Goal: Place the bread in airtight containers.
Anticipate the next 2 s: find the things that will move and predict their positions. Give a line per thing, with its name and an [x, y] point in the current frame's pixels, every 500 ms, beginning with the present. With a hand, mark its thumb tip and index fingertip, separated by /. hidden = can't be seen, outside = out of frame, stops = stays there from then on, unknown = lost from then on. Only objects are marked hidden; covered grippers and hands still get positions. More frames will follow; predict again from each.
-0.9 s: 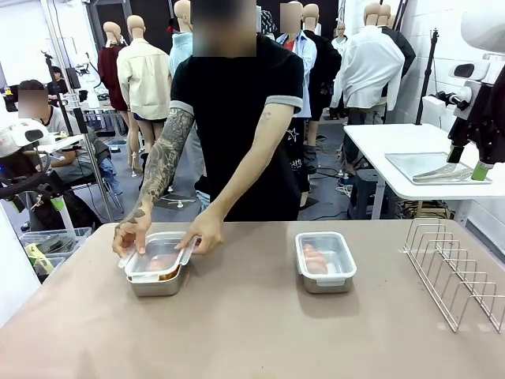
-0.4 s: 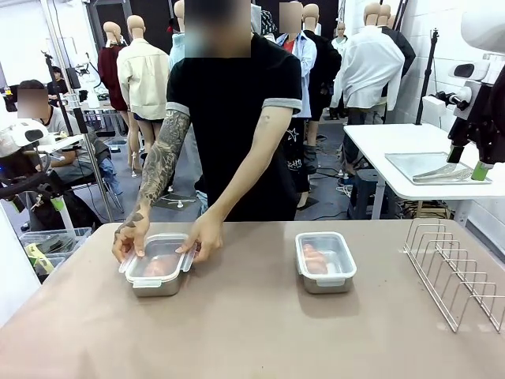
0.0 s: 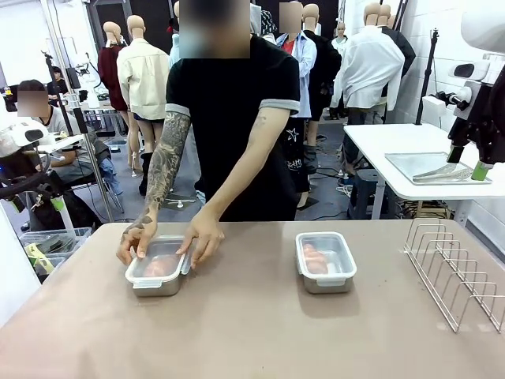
hand on the left: [141, 257]/[129, 264] [152, 249]/[125, 257] [164, 234]/[152, 250] [176, 231]/[164, 243] [204, 221]/[196, 224]
hand on the right: [178, 253]/[193, 267] [178, 256]/[186, 274] [147, 266]/[150, 292] [177, 250]/[181, 273] [279, 208]/[287, 216]

